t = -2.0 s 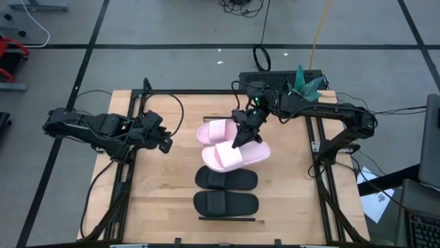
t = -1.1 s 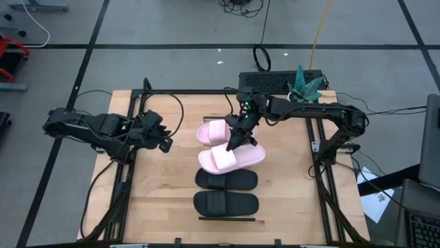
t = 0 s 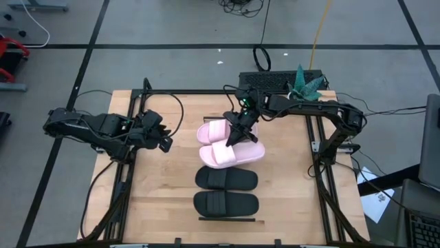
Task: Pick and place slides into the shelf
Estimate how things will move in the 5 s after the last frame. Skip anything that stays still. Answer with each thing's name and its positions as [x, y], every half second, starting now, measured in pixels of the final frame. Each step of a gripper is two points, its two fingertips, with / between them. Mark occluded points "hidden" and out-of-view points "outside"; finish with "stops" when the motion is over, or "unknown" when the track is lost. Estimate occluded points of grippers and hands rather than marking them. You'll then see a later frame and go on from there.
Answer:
robot's right gripper: [227, 146]/[227, 146] [227, 143]/[227, 143] [226, 142]/[226, 142] [226, 146]/[226, 146] [224, 147]/[224, 147] [224, 148]/[224, 148] [224, 146]/[224, 146] [223, 144]/[223, 144] [222, 142]/[222, 142] [222, 137]/[222, 137] [223, 138]/[223, 138]

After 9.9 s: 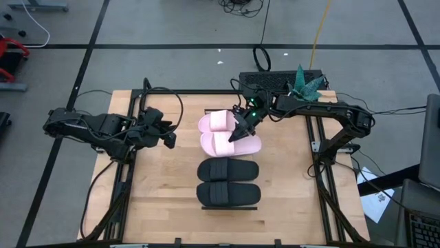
black slide sandal: [228, 194] [231, 197] [231, 197] [231, 197] [231, 197] [231, 198] [231, 200] stops

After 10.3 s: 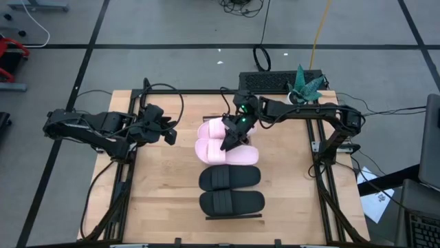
robot's left gripper: [171, 118]/[175, 121] [171, 118]/[175, 121] [171, 118]/[175, 121] [171, 118]/[175, 121] [171, 118]/[175, 121] [180, 121]/[183, 125] [193, 134]/[193, 140] [191, 144]/[189, 150] [192, 146]/[190, 152] [196, 149]/[194, 154] [199, 149]/[196, 154]
robot's right gripper: [221, 149]/[223, 151] [223, 150]/[225, 152] [226, 150]/[227, 152] [227, 151]/[229, 153] [228, 152]/[230, 154] [230, 134]/[229, 135] [235, 127]/[234, 128] [235, 118]/[234, 119] [234, 106]/[233, 107] [231, 98]/[231, 100] [231, 93]/[231, 95]

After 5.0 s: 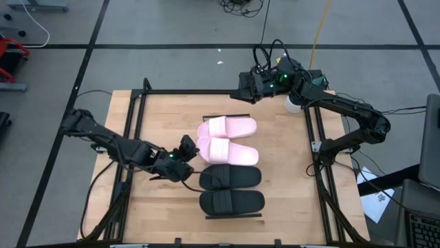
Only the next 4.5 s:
robot's left gripper: [199, 149]/[196, 154] [200, 149]/[197, 154] [201, 150]/[199, 153] [200, 154]/[200, 154] [200, 156]/[200, 156] [200, 159]/[200, 159] [201, 156]/[201, 158] [203, 152]/[201, 156] [206, 149]/[204, 154] [198, 137]/[197, 142]

